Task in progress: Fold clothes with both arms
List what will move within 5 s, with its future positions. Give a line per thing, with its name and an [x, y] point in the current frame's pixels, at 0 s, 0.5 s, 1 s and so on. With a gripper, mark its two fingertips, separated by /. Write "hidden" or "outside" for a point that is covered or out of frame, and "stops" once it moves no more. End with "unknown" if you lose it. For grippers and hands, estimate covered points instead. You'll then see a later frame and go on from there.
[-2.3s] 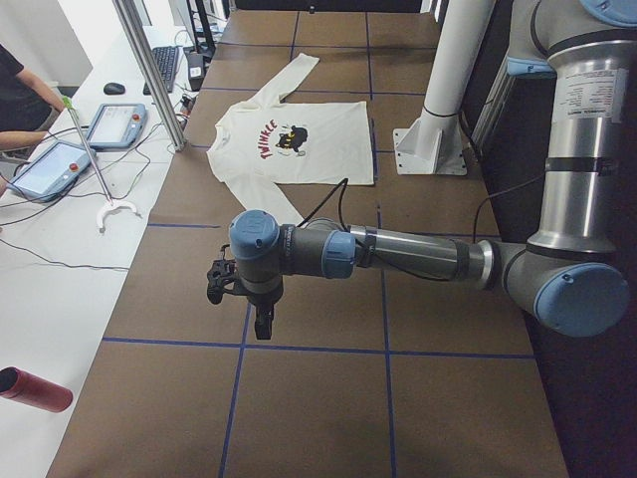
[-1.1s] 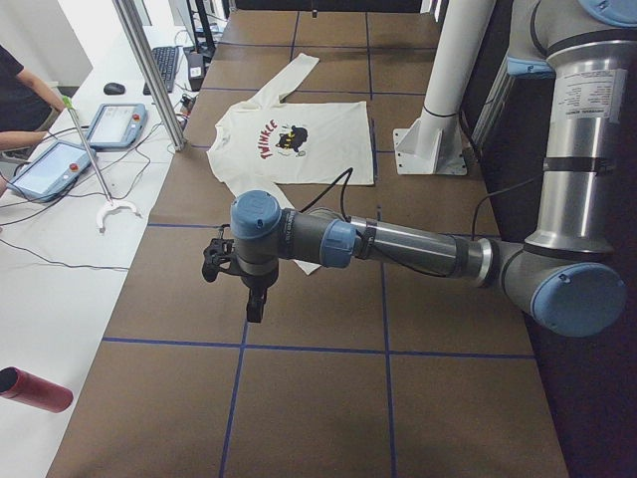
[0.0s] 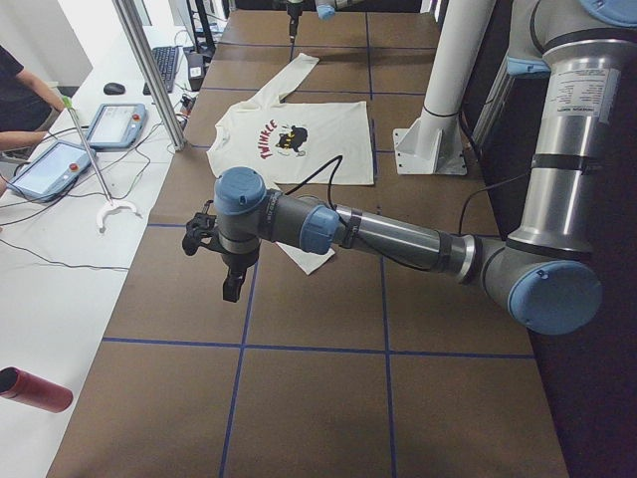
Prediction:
robot's left gripper: [235, 297]/[247, 264] [236, 297]/[247, 263] [234, 295]/[247, 262] [234, 295]/[246, 261] [235, 296]/[247, 262] [234, 298]/[247, 265] [238, 296]/[251, 262] [239, 299]/[253, 266] [239, 297]/[253, 264] [251, 284]/[264, 253] [291, 268]/[296, 240]
robot's right gripper: [293, 44]/[295, 37] [298, 53]/[300, 46] [301, 57]/[302, 50] [302, 60]/[304, 54] [301, 58]/[301, 58] [290, 58]/[290, 58] [275, 95]/[275, 95] [276, 146]/[276, 145] [278, 164]/[280, 162] [279, 158]/[285, 152] [285, 117]/[293, 113]

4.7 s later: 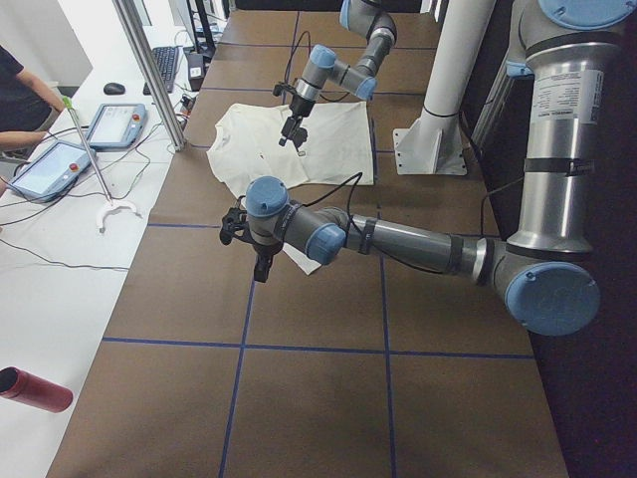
robot's left gripper: [264, 277]/[274, 247] [300, 268]/[304, 241] [308, 272]/[312, 249] [302, 275]/[306, 255] [300, 275]/[304, 256] [302, 275]/[306, 258] [304, 275]/[307, 263] [307, 269]/[307, 268] [314, 234]/[314, 233] [295, 146]/[295, 146] [279, 88]/[279, 88]
robot's right gripper: [282, 147]/[289, 141] [286, 103]/[295, 99] [291, 90]/[299, 87] [292, 88]/[300, 85] [293, 89]/[301, 86] [293, 89]/[301, 86] [293, 89]/[301, 86] [294, 88]/[302, 85] [293, 79]/[301, 77] [291, 63]/[298, 60] [288, 49]/[295, 47]

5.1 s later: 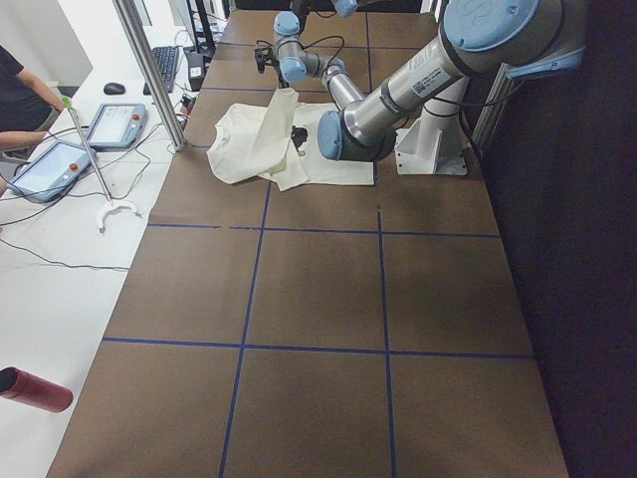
robot's left gripper: [281, 88]/[281, 88] [286, 98]/[286, 98] [286, 98]/[286, 98] [288, 99]/[288, 93] [286, 109]/[284, 90] [290, 132]/[292, 114] [289, 151]/[291, 134] [288, 155]/[290, 138] stops
robot's right gripper: [288, 47]/[295, 45] [290, 43]/[296, 41] [293, 41]/[299, 39] [294, 41]/[301, 39] [306, 50]/[313, 47] [331, 84]/[339, 77] [352, 100]/[360, 94] [361, 102]/[369, 95] [363, 104]/[370, 98] [364, 107]/[369, 101] [365, 106]/[366, 105]

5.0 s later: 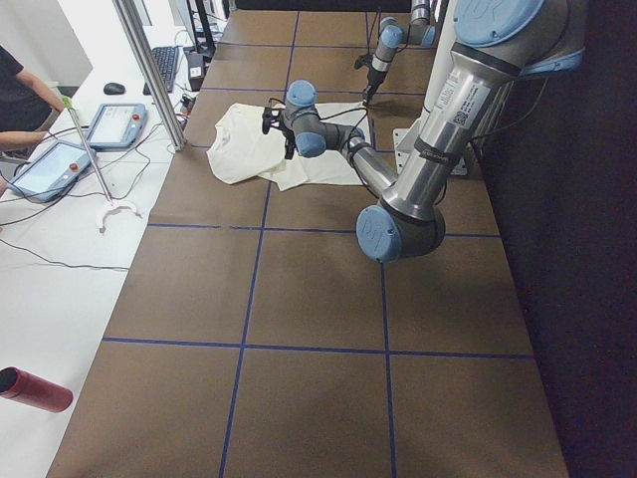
cream long-sleeve shirt: [290, 144] [290, 144] [290, 144] [290, 144] [290, 144] [290, 144] [290, 144] [290, 144] [293, 144] [302, 142] [306, 141]
robot's left gripper: [287, 158]/[289, 140] [295, 157]/[294, 140] [335, 173]/[331, 158] [371, 185]/[364, 172] [381, 187]/[375, 177] [378, 184]/[372, 174] [375, 186]/[369, 176] [373, 184]/[371, 180] [372, 175]/[372, 174] [382, 163]/[382, 162] [391, 160]/[391, 160]
robot's right gripper: [364, 106]/[366, 105] [363, 101]/[363, 101] [362, 98]/[362, 98] [362, 98]/[362, 98] [362, 98]/[362, 98] [362, 98]/[362, 98] [362, 98]/[362, 98] [362, 98]/[362, 98] [362, 98]/[362, 98] [372, 93]/[372, 93] [387, 89]/[387, 89]

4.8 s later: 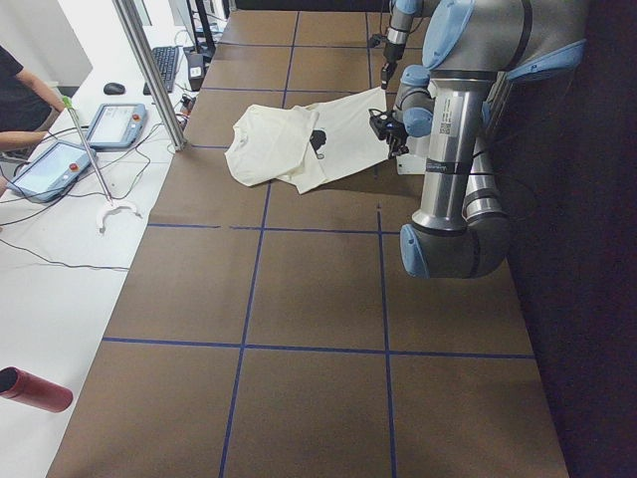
cream long-sleeve shirt: [308, 140] [302, 141] [297, 143] [292, 144] [286, 144] [280, 145] stops
robot's left gripper: [390, 158]/[390, 158] [393, 164]/[393, 164] [369, 150]/[369, 150] [293, 151]/[293, 151] [252, 169]/[252, 169] [240, 177]/[240, 177] [238, 176]/[238, 175] [243, 174]/[243, 165] stops
robot's right gripper: [383, 90]/[383, 90] [389, 88]/[389, 88] [374, 78]/[374, 78] [325, 83]/[325, 82] [288, 91]/[288, 91] [272, 97]/[272, 97] [271, 100]/[271, 99] [269, 97]/[275, 93] [294, 93]/[304, 87] [314, 104]/[322, 100] [320, 109]/[328, 105]

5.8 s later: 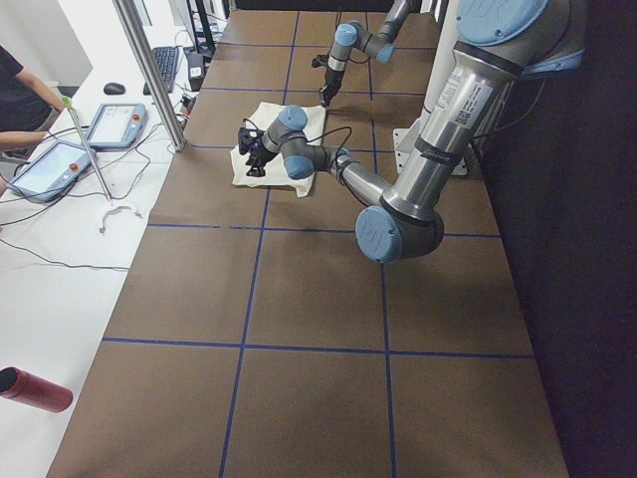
cream long-sleeve shirt: [280, 146] [293, 141] [307, 136] [320, 135] [332, 133] [335, 132] [335, 132] [333, 134] [318, 139] [303, 145] [290, 150]
robot's left gripper: [248, 176]/[247, 166] [248, 176]/[248, 166] [251, 167]/[251, 157] [271, 161]/[270, 149] [311, 161]/[306, 150] [329, 171]/[324, 161] [328, 177]/[323, 168] [320, 175]/[319, 174] [280, 169]/[280, 168] [231, 159]/[230, 158] [248, 157]/[246, 143]
robot's right gripper: [324, 108]/[327, 106] [327, 105]/[327, 105] [365, 98]/[365, 98] [399, 100]/[401, 98] [367, 92]/[377, 88] [347, 93]/[357, 90] [345, 95]/[355, 91] [345, 96]/[355, 92] [345, 96]/[355, 92] [342, 97]/[352, 93] [342, 114]/[353, 111]

